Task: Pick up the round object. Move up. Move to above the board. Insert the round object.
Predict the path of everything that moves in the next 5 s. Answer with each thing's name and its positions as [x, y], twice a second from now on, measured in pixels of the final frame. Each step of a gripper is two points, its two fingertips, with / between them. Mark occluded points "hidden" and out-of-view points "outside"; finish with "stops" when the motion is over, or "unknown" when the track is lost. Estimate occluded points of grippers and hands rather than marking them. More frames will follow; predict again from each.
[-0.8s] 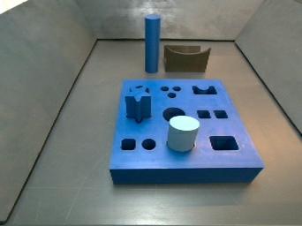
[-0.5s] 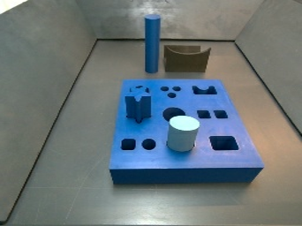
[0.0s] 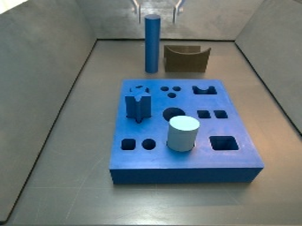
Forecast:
blue round cylinder: [152, 44] [152, 44] [153, 44] [153, 45] [153, 33] [162, 18] [174, 5] [166, 2] [157, 3] [163, 11] [170, 19]
gripper: [173, 24]/[142, 24] [173, 35]/[142, 36] [164, 35]/[150, 35] [163, 35]/[149, 35] [162, 26]/[148, 26] [170, 7]/[155, 8] outside outside outside outside outside

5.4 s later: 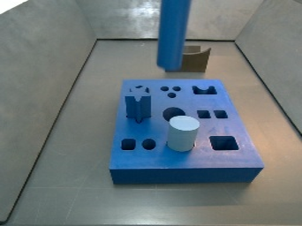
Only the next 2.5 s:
blue round cylinder: [175, 25] [180, 43] [185, 62] [187, 74] [182, 75] [180, 92]
gripper: outside [208, 42]/[181, 41] [209, 61]/[184, 58] [203, 66]/[179, 63] [197, 67]/[173, 64] [195, 83]/[172, 79]

